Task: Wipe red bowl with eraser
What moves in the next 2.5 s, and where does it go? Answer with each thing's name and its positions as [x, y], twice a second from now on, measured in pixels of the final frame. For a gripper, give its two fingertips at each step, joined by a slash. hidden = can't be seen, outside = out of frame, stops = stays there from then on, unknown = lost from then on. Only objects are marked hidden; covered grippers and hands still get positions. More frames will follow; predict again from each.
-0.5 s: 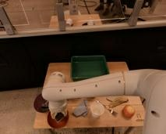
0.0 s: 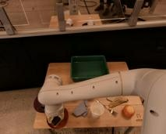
black eraser: [56, 121] [60, 124] [65, 123] [62, 121] [60, 119] [58, 118]
robot's right gripper: [57, 121]/[52, 123] [61, 124]/[56, 127] [66, 124]/[61, 126] [67, 117]/[62, 119] [63, 116]/[57, 117] [60, 120]/[54, 123]

